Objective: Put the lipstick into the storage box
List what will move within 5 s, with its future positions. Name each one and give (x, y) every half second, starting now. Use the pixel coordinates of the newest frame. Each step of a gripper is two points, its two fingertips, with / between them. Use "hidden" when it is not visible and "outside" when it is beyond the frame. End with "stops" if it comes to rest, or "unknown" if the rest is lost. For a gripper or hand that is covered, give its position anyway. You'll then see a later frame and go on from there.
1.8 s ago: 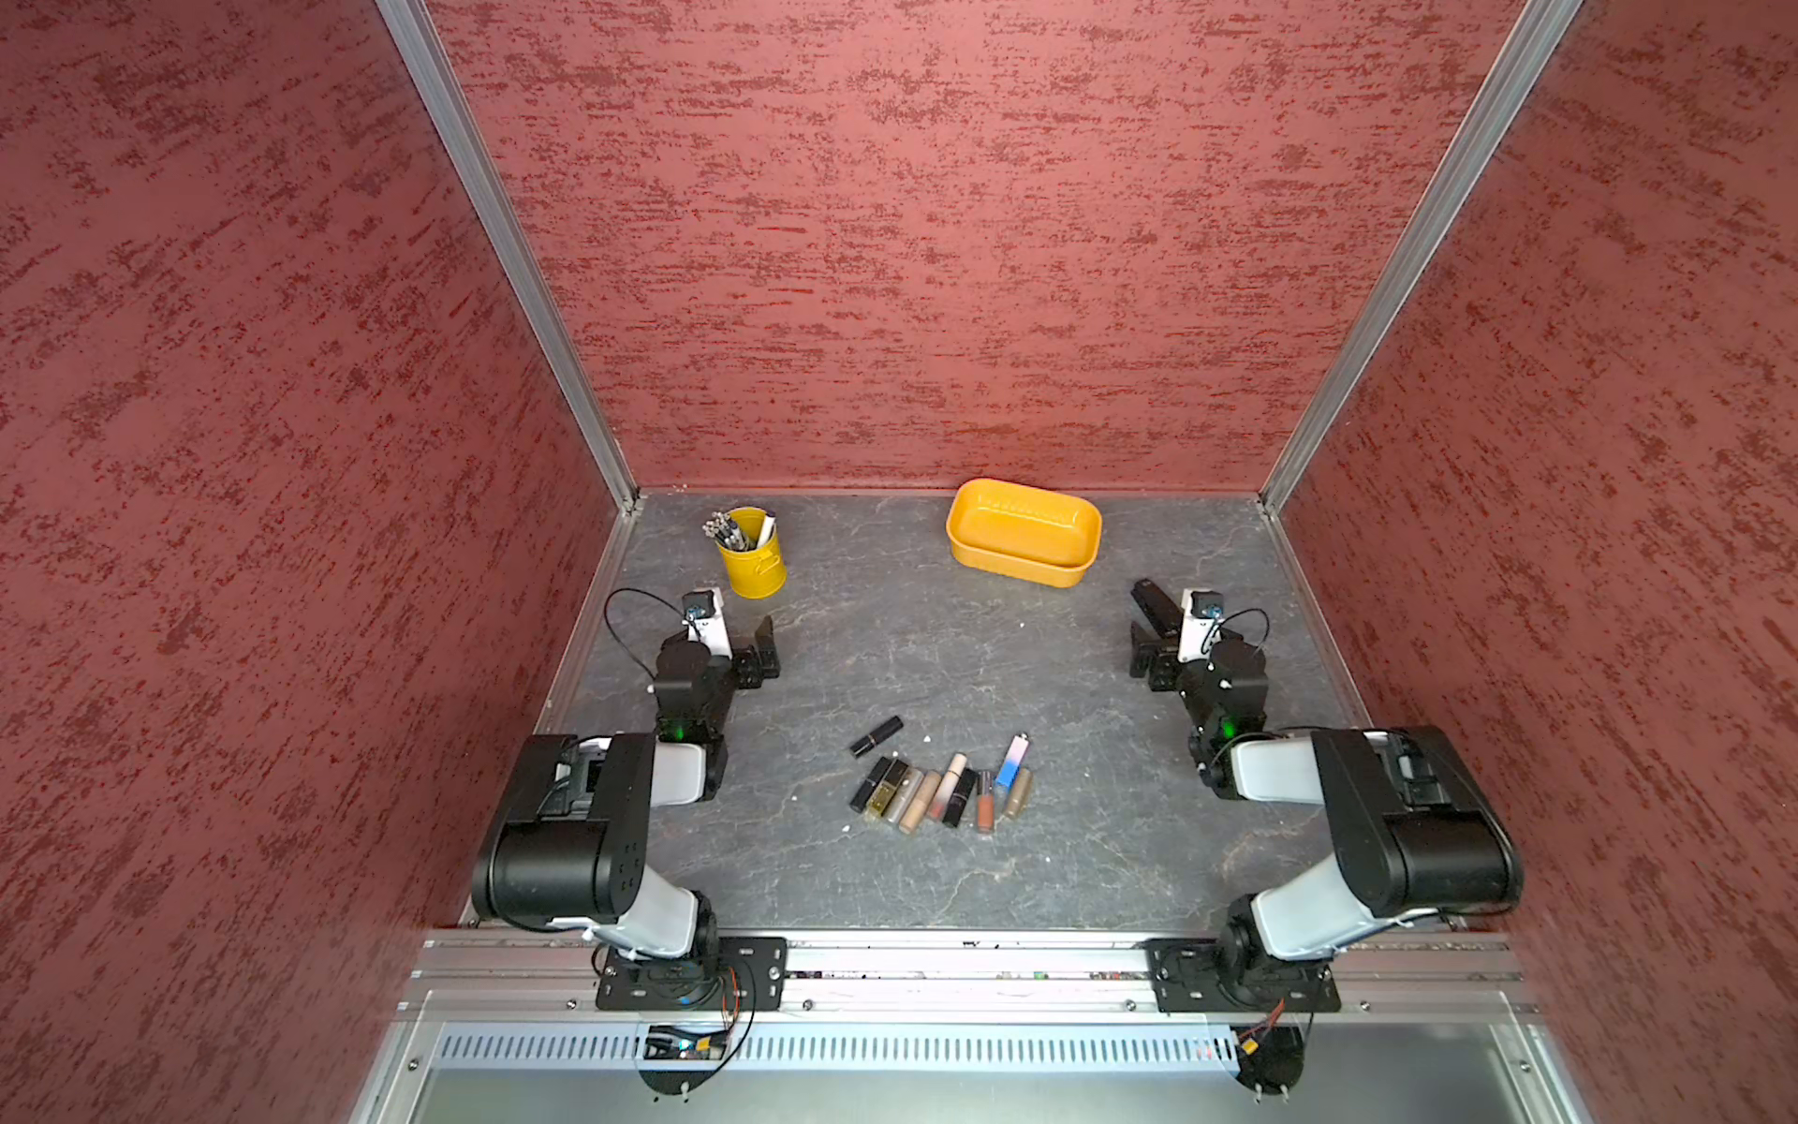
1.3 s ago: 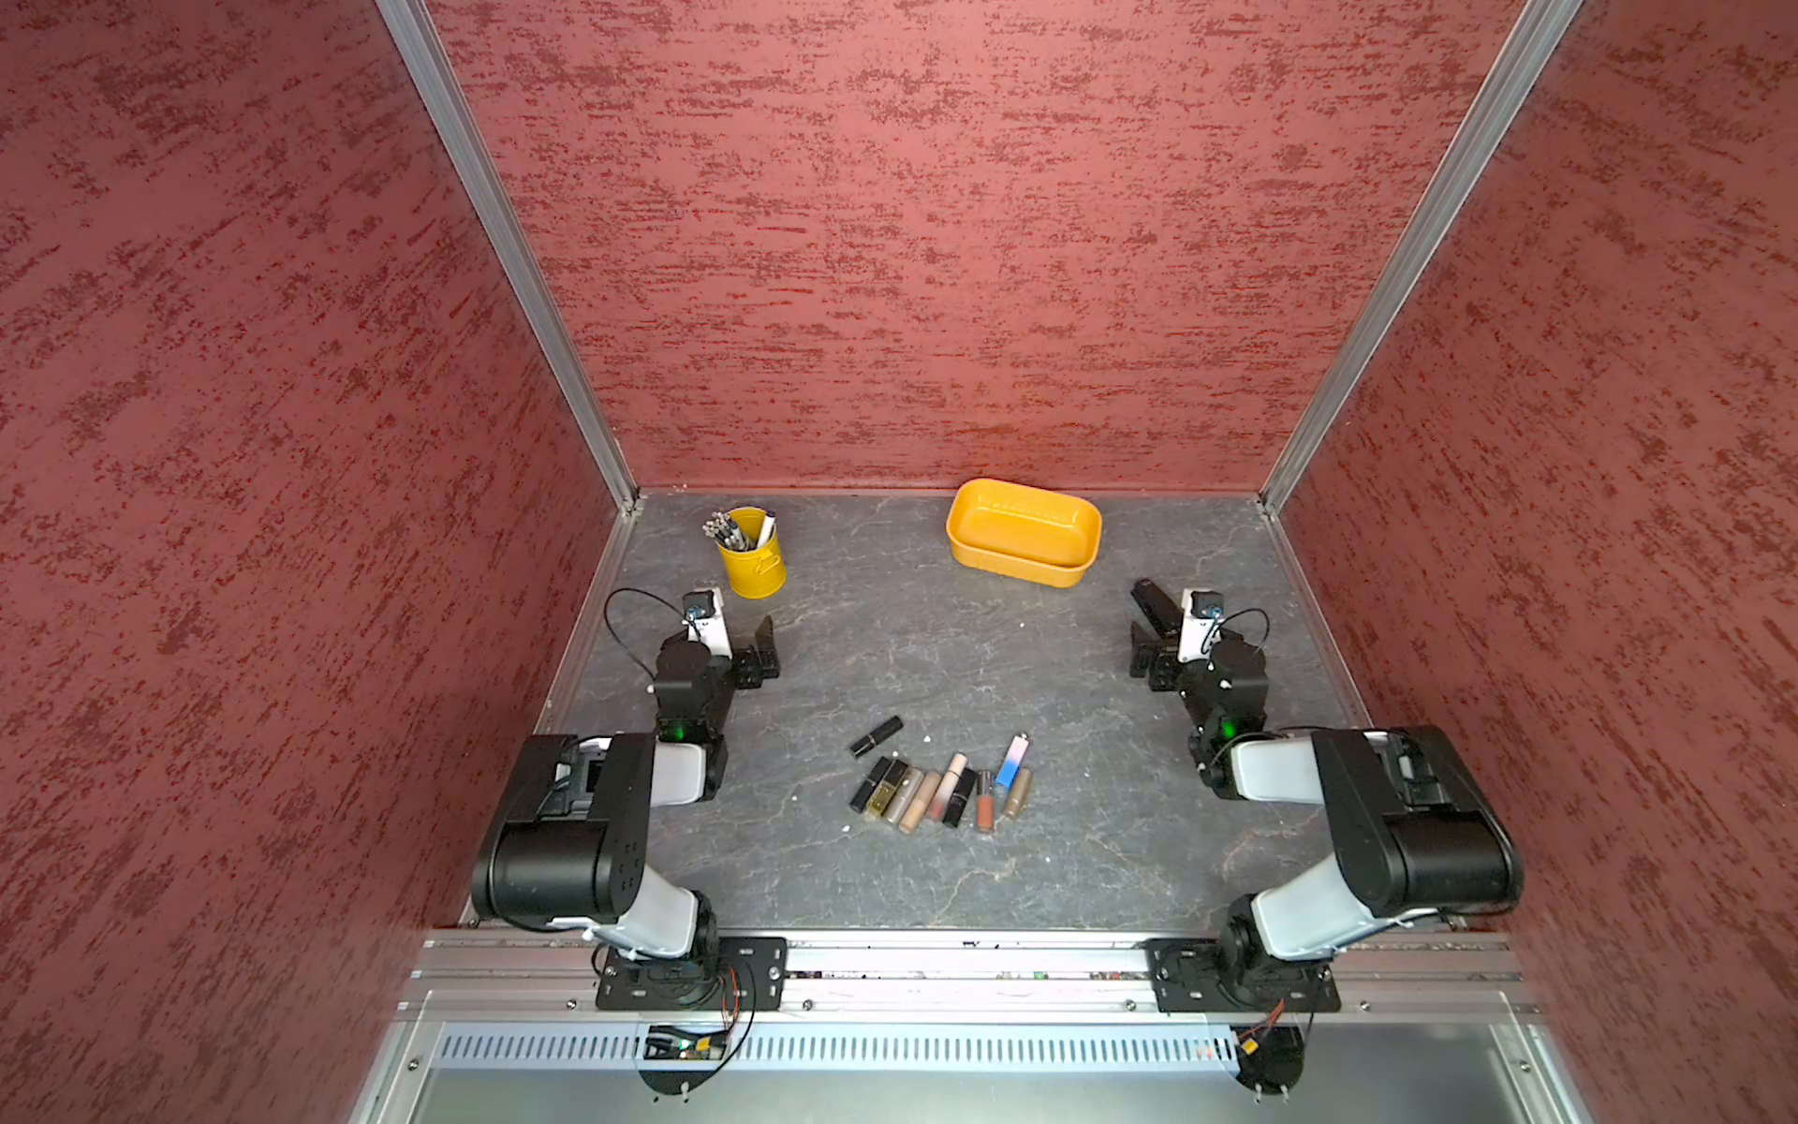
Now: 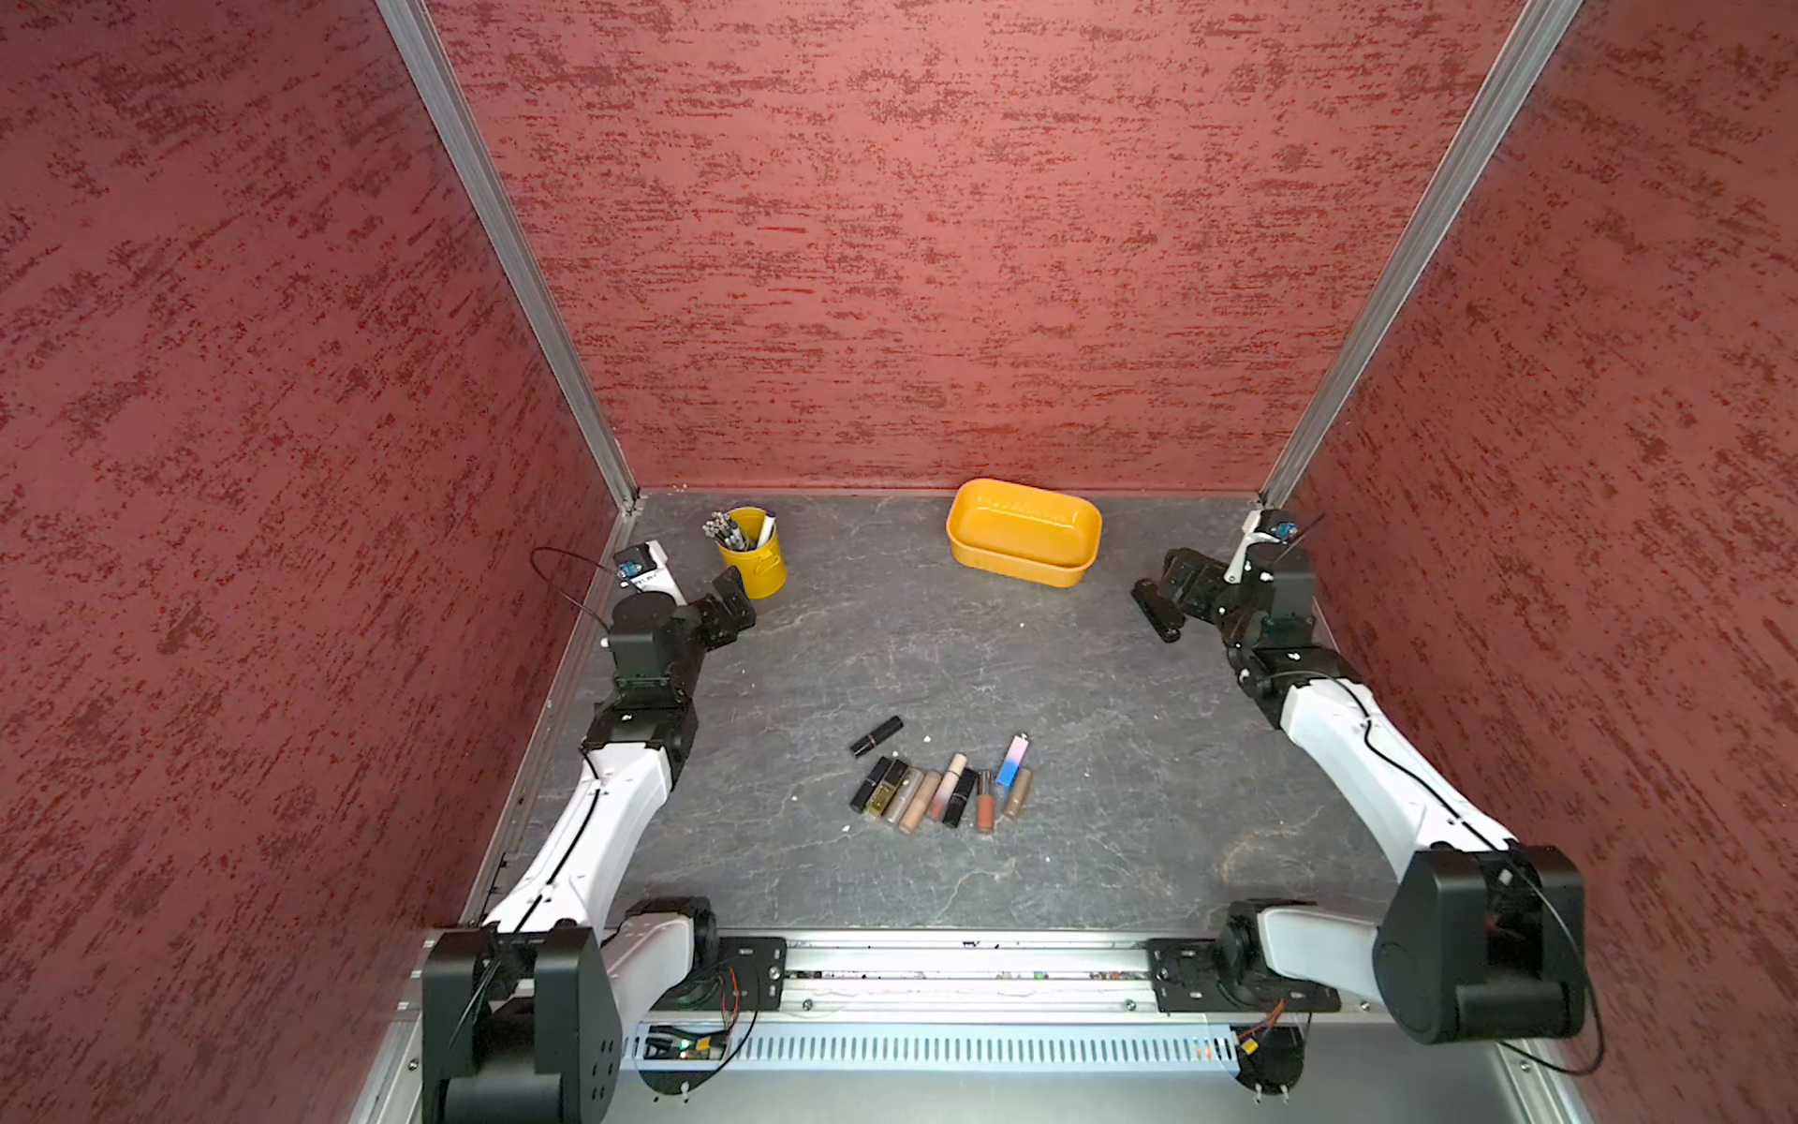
yellow storage box: (1023, 531) (1023, 531) (1023, 531) (1023, 531) (1023, 533) (1026, 546) (1020, 559) (972, 604) (947, 636) (946, 650) (947, 659)
robot's left gripper: (670, 596)/(735, 571) (765, 624)/(814, 598) (855, 645)/(903, 631) (864, 660)/(912, 648) (862, 665)/(910, 653) (859, 670)/(908, 658) (850, 673)/(901, 658) (853, 683)/(906, 670) stops
robot's right gripper: (1170, 555)/(1232, 580) (1119, 547)/(1170, 582) (1087, 543)/(1125, 573) (1087, 547)/(1111, 564) (1088, 557)/(1098, 563) (1093, 562)/(1097, 564) (1104, 568)/(1108, 571) (1054, 633)/(1058, 635) (1029, 669)/(1032, 672) (1025, 678)/(1029, 681) (1026, 687)/(1030, 690)

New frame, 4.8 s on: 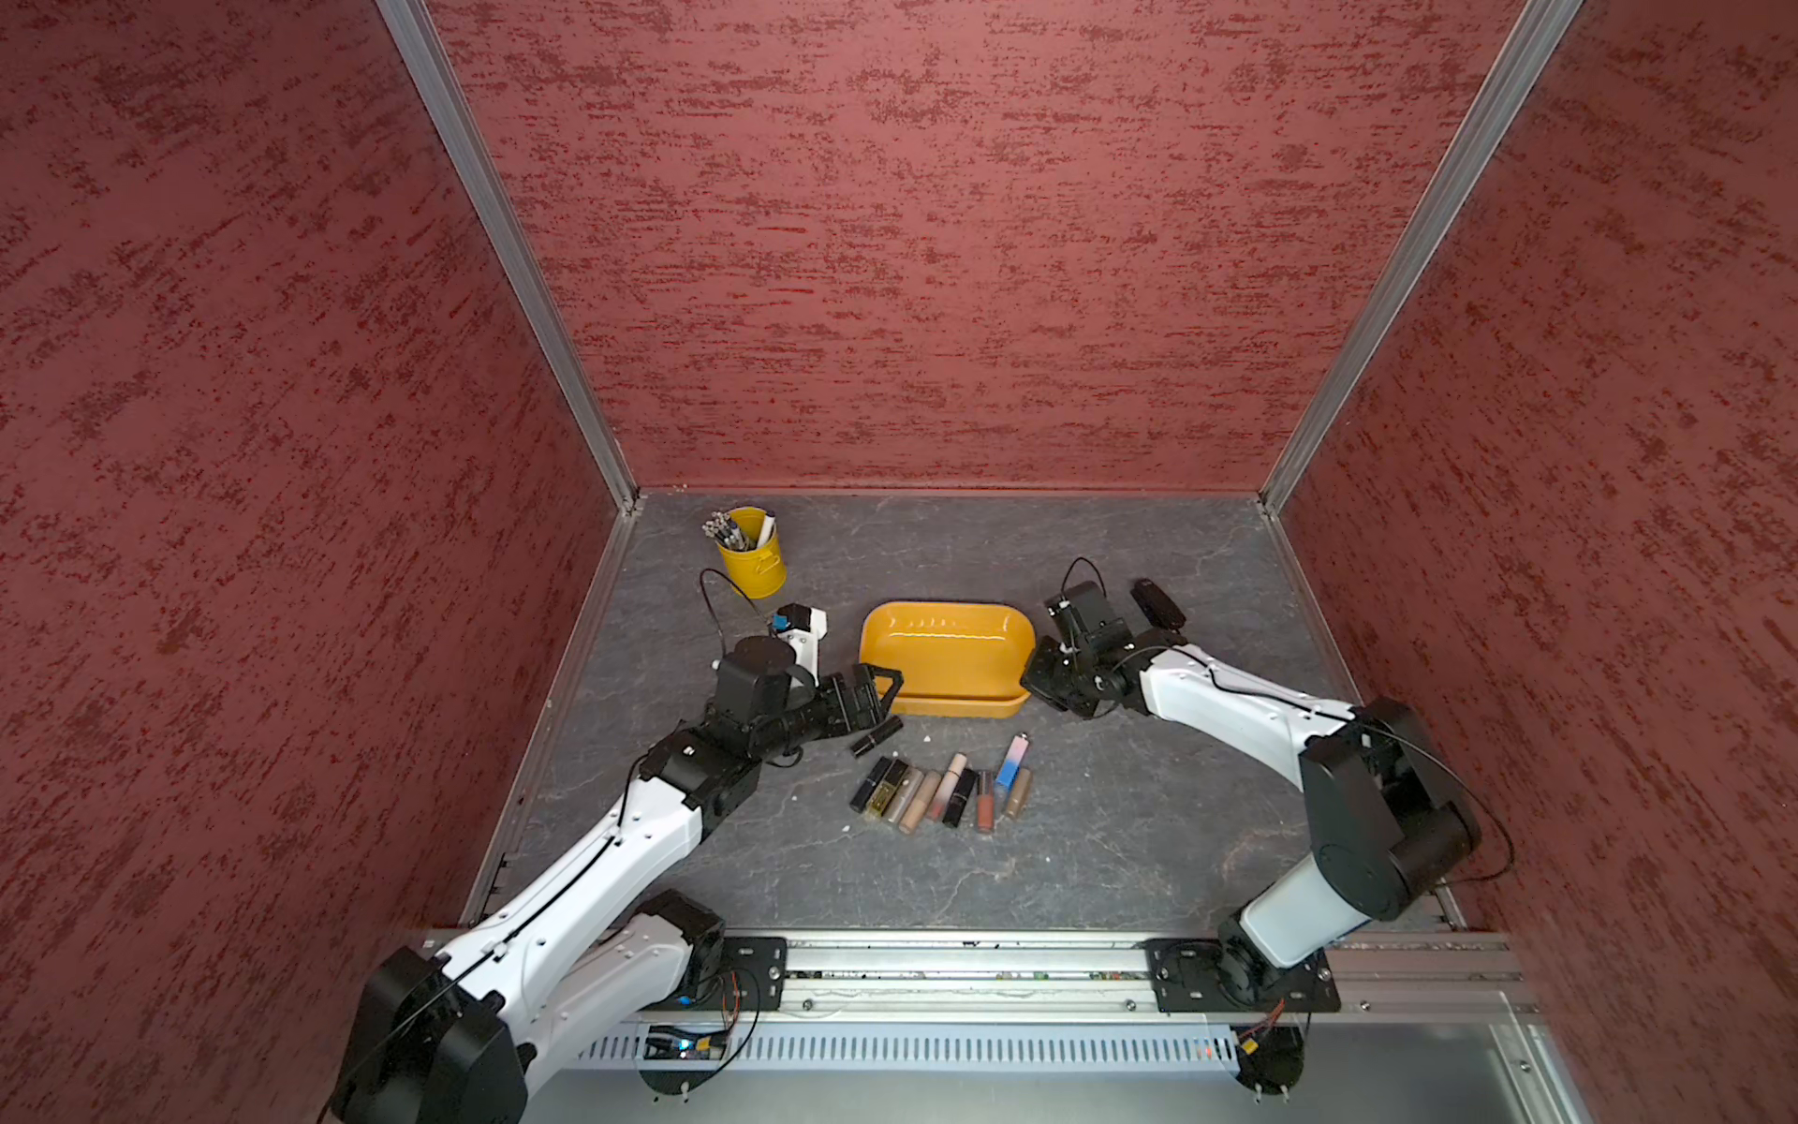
gold lipstick: (1017, 792) (1017, 792) (1017, 792) (1017, 792) hidden hidden hidden hidden hidden hidden (955, 708)
robot's left gripper: (847, 690)/(901, 679) (846, 692)/(900, 680) (844, 693)/(899, 681) (873, 724)/(930, 724) (911, 758)/(973, 782) (910, 753)/(970, 792) (904, 747)/(964, 788) (903, 745)/(963, 786) (901, 704)/(953, 715) (948, 697)/(978, 699) (948, 672)/(966, 672)
robot's right gripper: (1027, 684)/(1030, 686) (1019, 682)/(1037, 693) (1027, 667)/(1056, 682) (1024, 730)/(1064, 739) (1016, 791)/(1060, 796) (1003, 799)/(1046, 803) (1013, 802)/(1038, 804) (1023, 803)/(1037, 805) (1024, 731)/(1037, 732) (955, 706)/(962, 706) (947, 710)/(953, 710)

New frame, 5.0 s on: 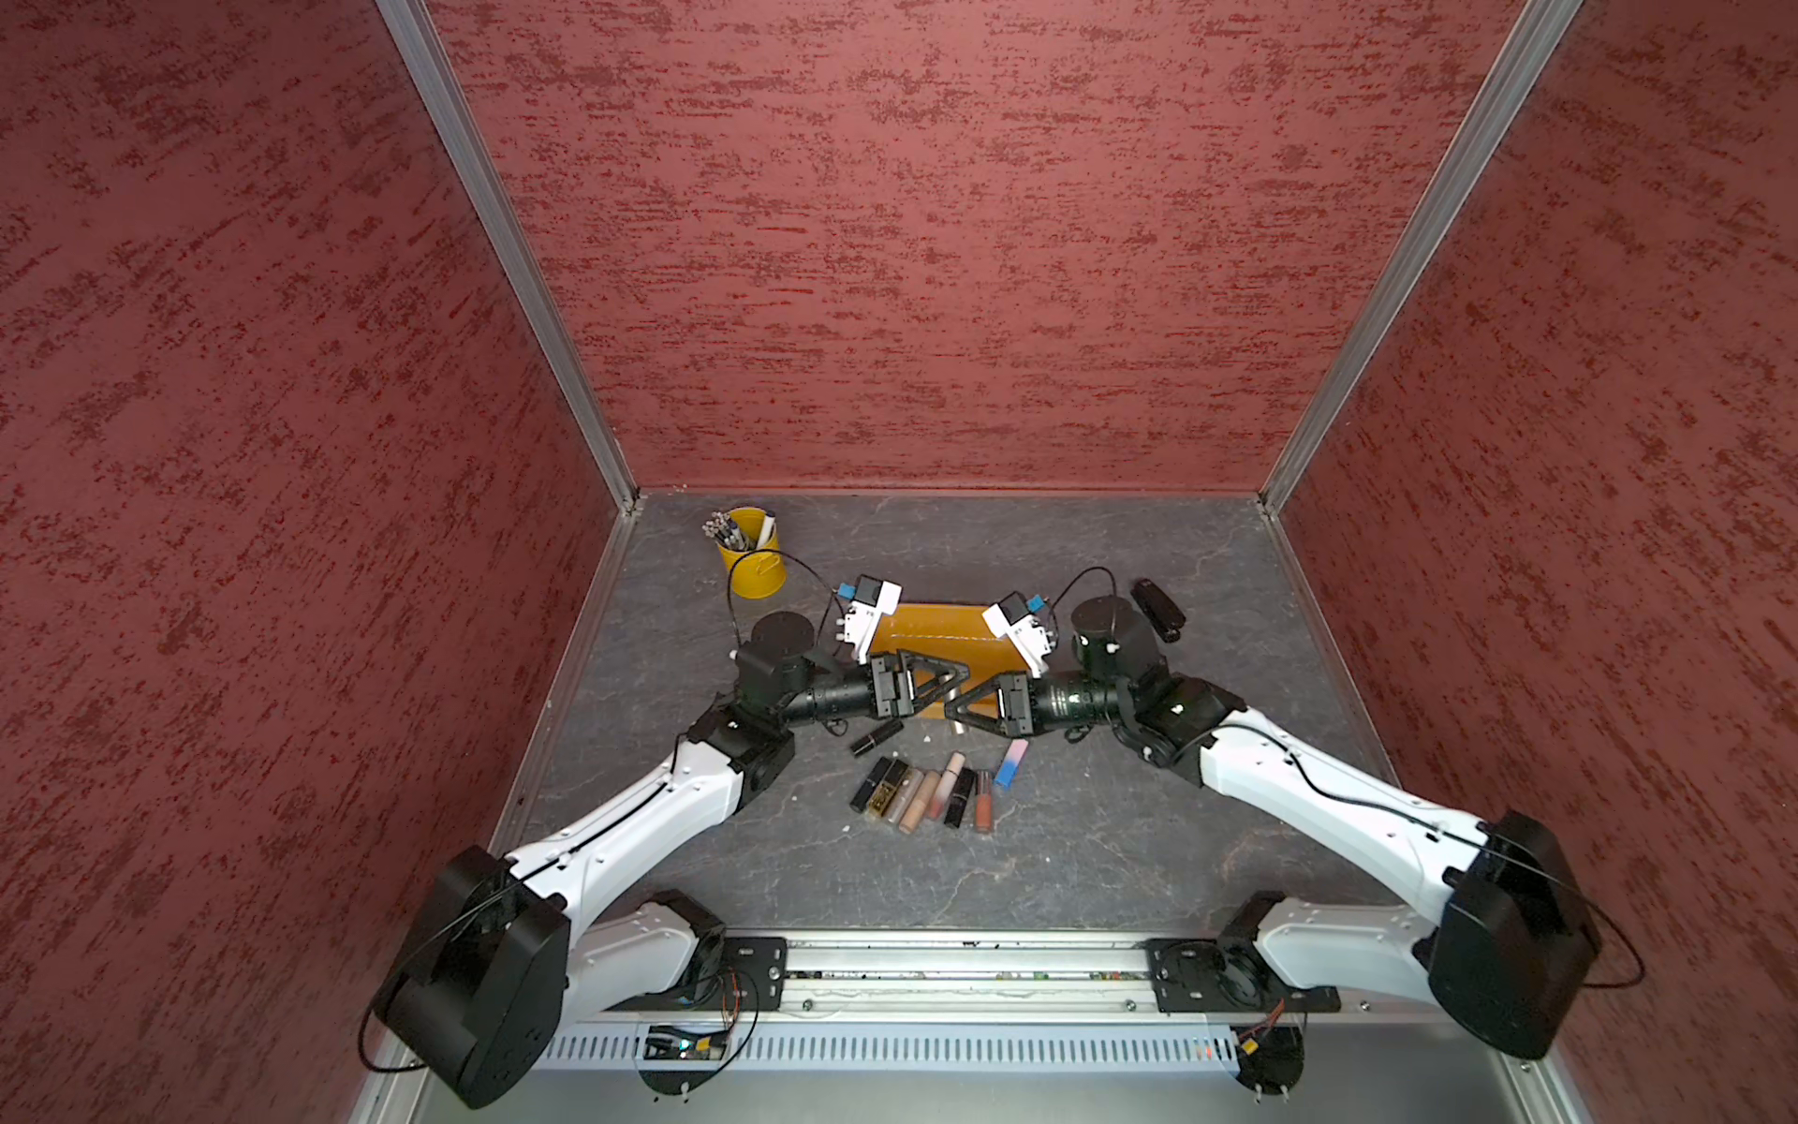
gold lipstick: (955, 708) (955, 705) (955, 702) (949, 688) (930, 669) (909, 664) (893, 669) (896, 669) (899, 669) (895, 668) (884, 664)
robot's left gripper: (948, 672)/(966, 672) (954, 679)/(966, 678) (964, 679)/(969, 678) (961, 683)/(968, 682) (934, 637)/(946, 637) (909, 648)/(921, 650) (894, 656)/(906, 657) (897, 655)/(909, 656) (895, 654)/(914, 656) (896, 649)/(917, 652) (903, 623)/(931, 624)
robot's right gripper: (947, 710)/(953, 710) (946, 709)/(952, 708) (946, 710)/(952, 709) (948, 706)/(970, 704) (995, 690)/(1028, 691) (1017, 705)/(1059, 705) (1018, 725)/(1061, 725) (999, 743)/(1036, 746) (964, 696)/(999, 696) (961, 696)/(996, 696) (980, 695)/(1015, 695)

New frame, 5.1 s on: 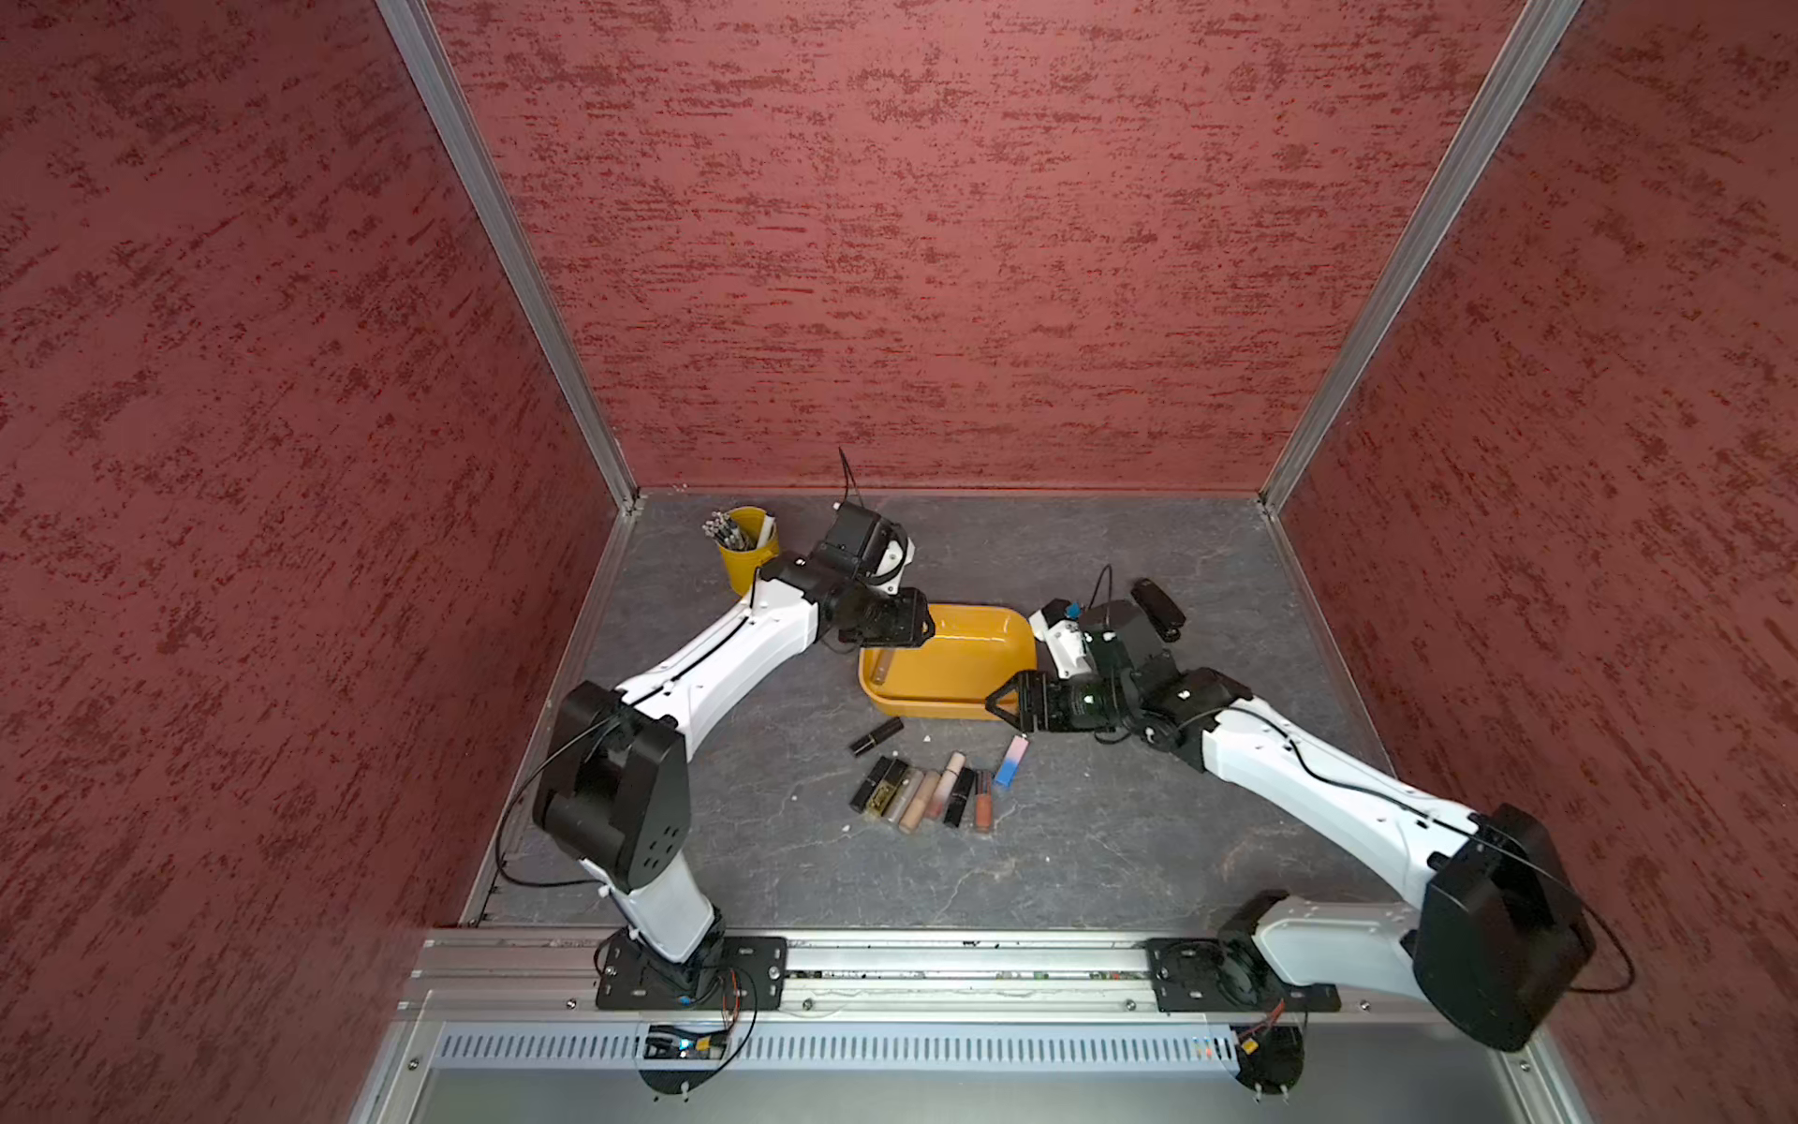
blue and pink lipstick: (1011, 762) (1011, 762) (1011, 762) (1011, 762) (1014, 765) (1019, 771) (1030, 775) (1042, 778) hidden (1000, 663) (976, 663)
robot's left gripper: (904, 631)/(933, 631) (914, 678)/(949, 678) (904, 711)/(940, 713) (903, 710)/(939, 713) (902, 710)/(939, 714) (902, 711)/(939, 714) (901, 711)/(939, 714) (913, 702)/(950, 699) (922, 685)/(955, 684) (939, 646)/(963, 647) (955, 629)/(970, 631)
robot's right gripper: (988, 705)/(1024, 706) (1006, 745)/(1050, 752) (1002, 756)/(1049, 766) (993, 751)/(1038, 760) (1003, 761)/(1042, 765) (1016, 771)/(1043, 772) (1020, 773)/(1036, 774) (1054, 785)/(1069, 786) (1054, 694)/(1068, 695) (988, 666)/(997, 663) (965, 665)/(971, 663)

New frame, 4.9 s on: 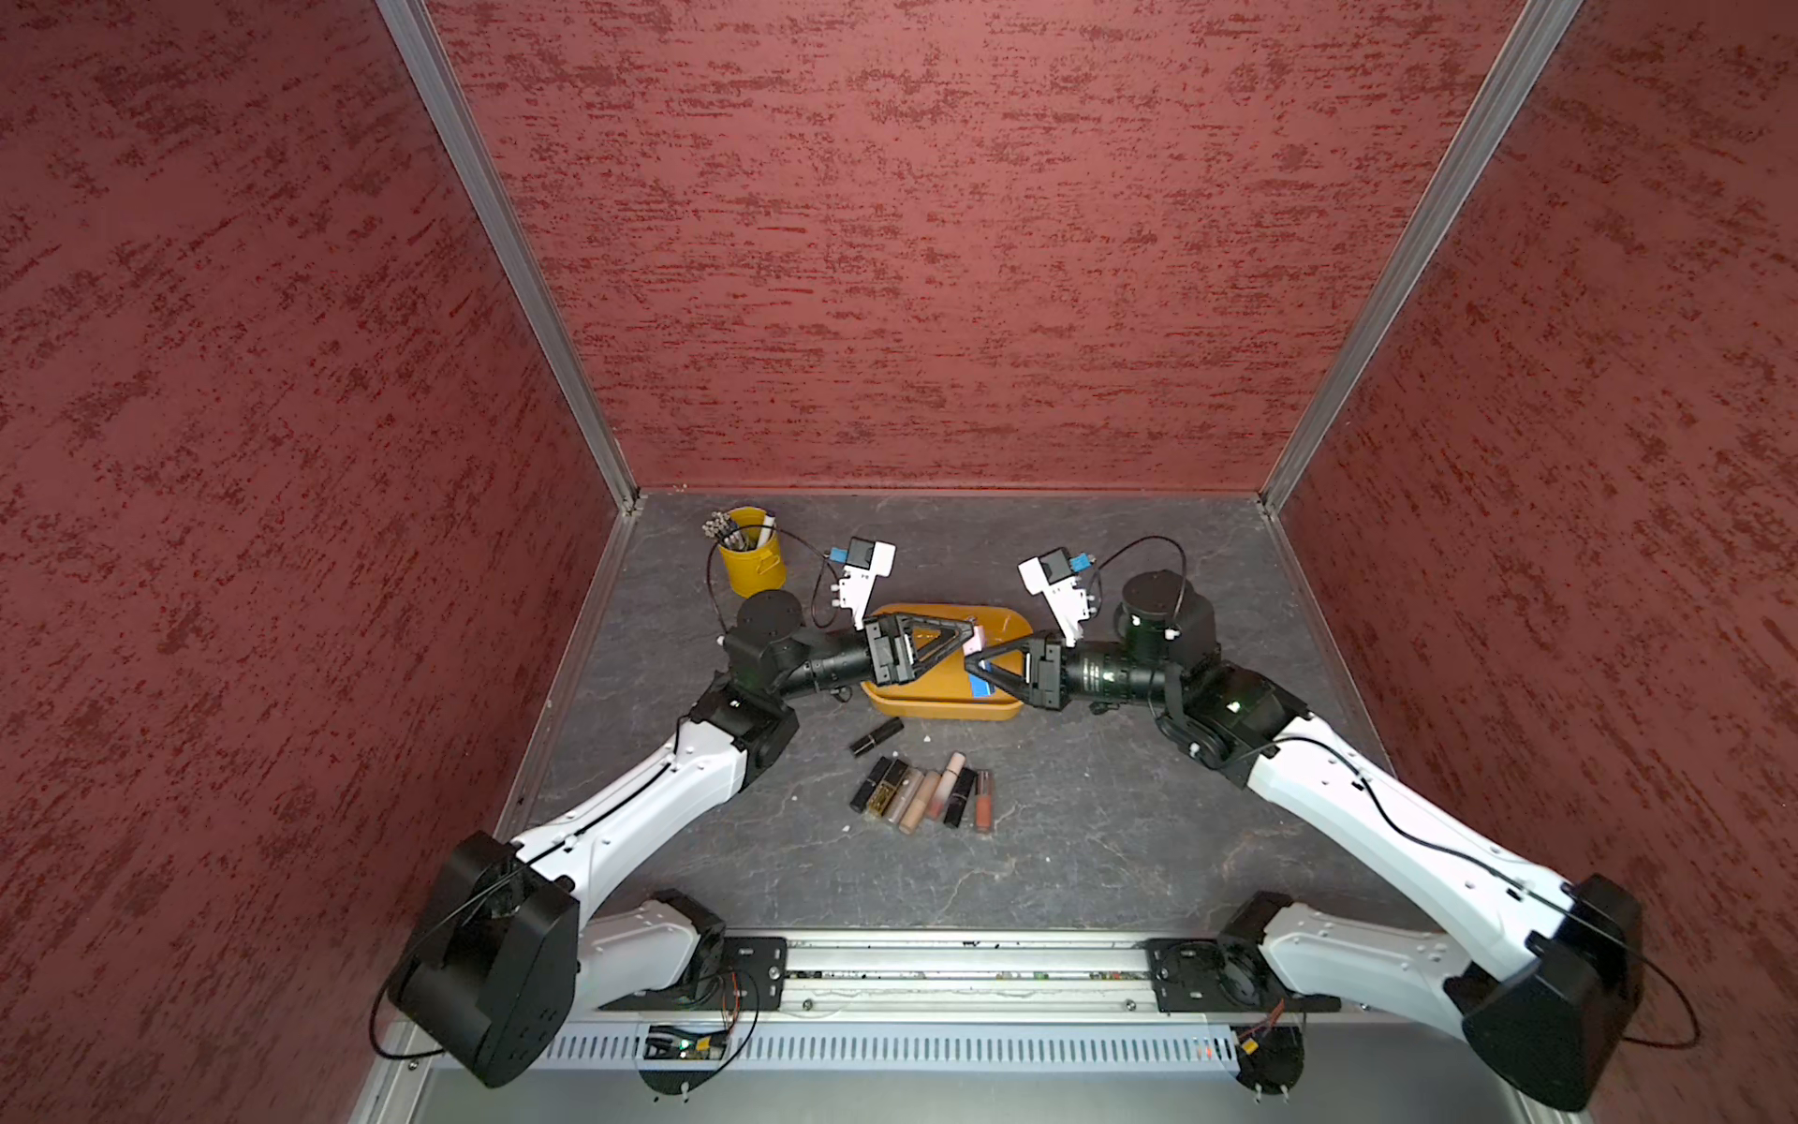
blue and pink lipstick: (978, 663) (972, 663) (972, 654) (973, 650) (973, 647) (961, 621) (930, 649) (910, 658) stops
robot's left gripper: (953, 629)/(971, 631) (964, 631)/(973, 633) (975, 628)/(979, 629) (979, 622)/(980, 623) (981, 627)/(983, 628) (961, 598)/(971, 597) (930, 634)/(944, 634) (908, 643)/(921, 645) stops
robot's right gripper: (967, 663)/(973, 660) (960, 663)/(965, 661) (965, 652)/(969, 651) (961, 647)/(963, 646) (958, 646)/(964, 645) (989, 636)/(1020, 635) (1014, 684)/(1061, 684) (1000, 700)/(1047, 697) stops

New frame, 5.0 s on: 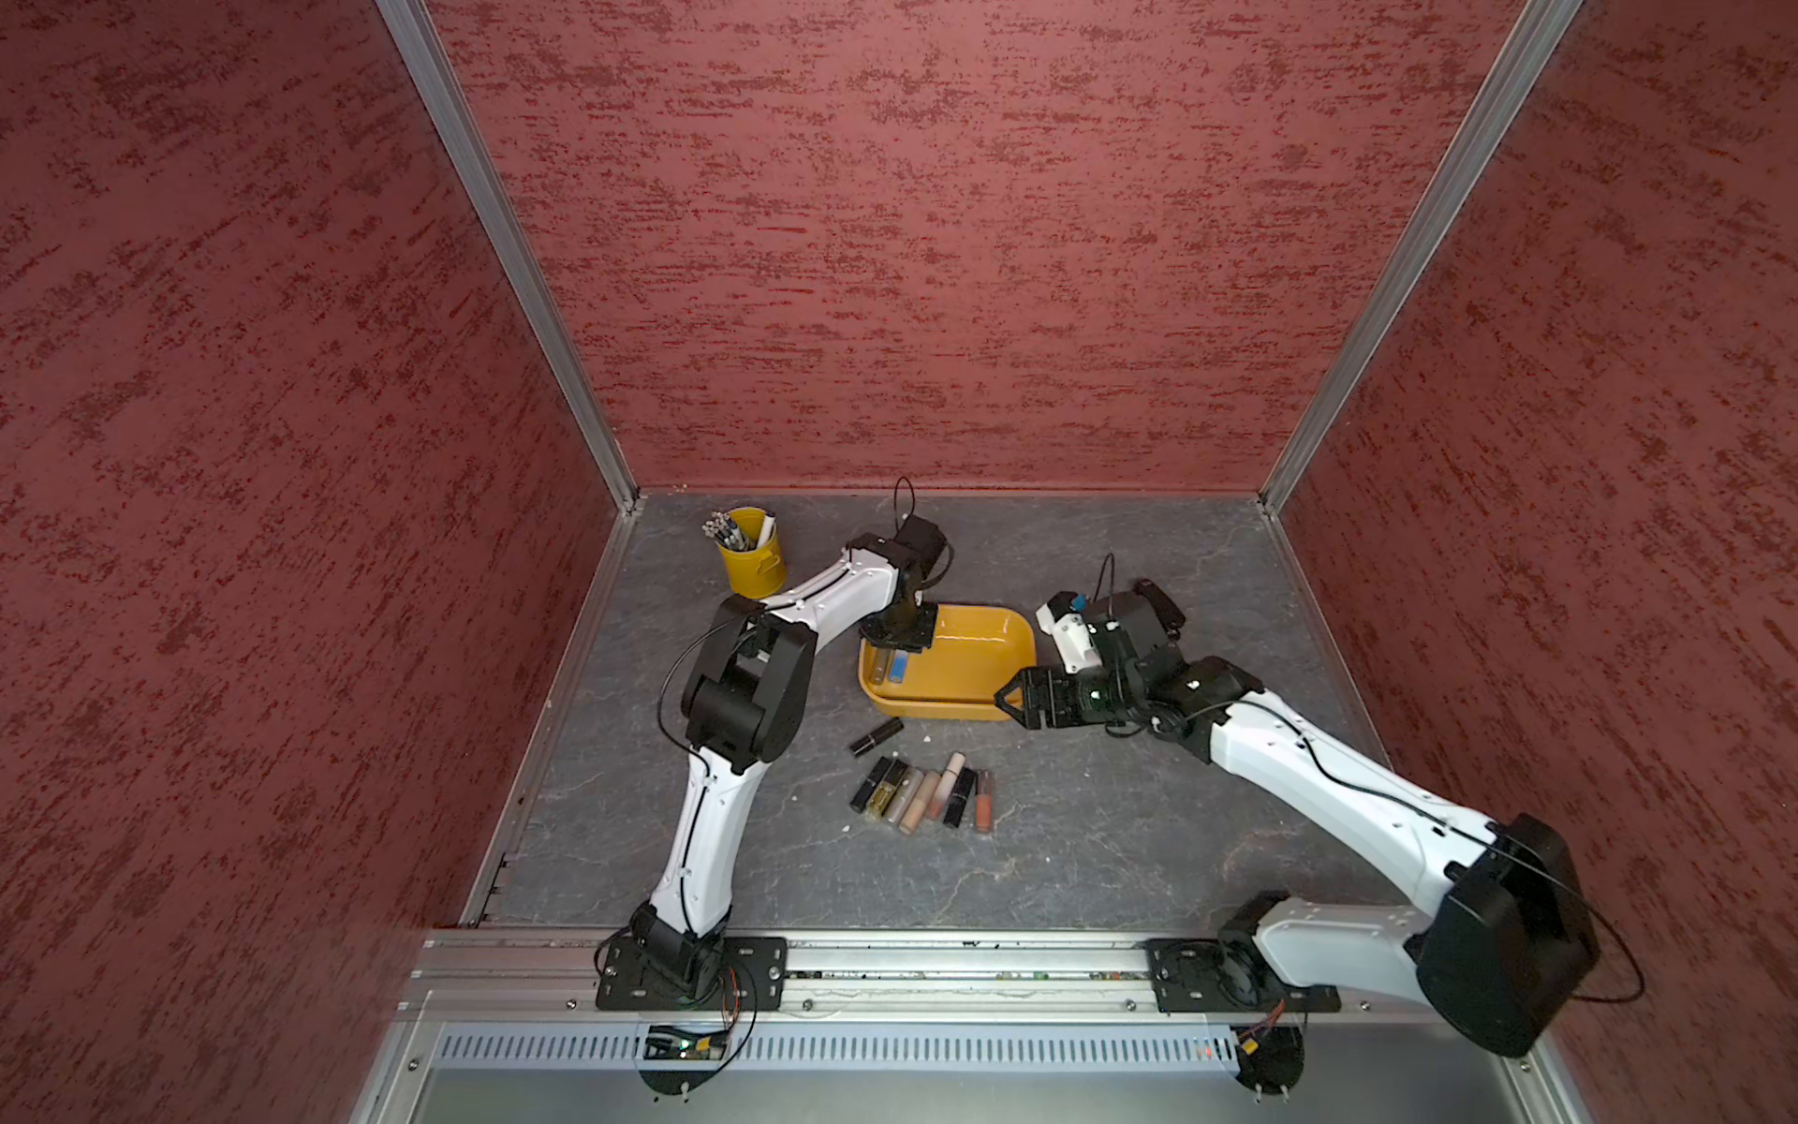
coral red lip gloss: (986, 804) (986, 804) (986, 804) (986, 804) hidden hidden hidden (992, 719) (980, 674) stops
robot's left gripper: (896, 643)/(913, 646) (901, 636)/(921, 638) (900, 641)/(928, 641) (883, 698)/(918, 697) (883, 709)/(917, 708) (881, 706)/(915, 705) (881, 708)/(920, 704) (903, 686)/(937, 682) (941, 650)/(960, 641) (979, 638)/(988, 635) (984, 644)/(988, 642)
robot's right gripper: (996, 702)/(1041, 698) (994, 704)/(1040, 700) (969, 770)/(1016, 757) (966, 804)/(1005, 792) (975, 804)/(1005, 796) (985, 817)/(1010, 810) (991, 816)/(1007, 812) (984, 749)/(998, 746) (972, 686)/(979, 685) stops

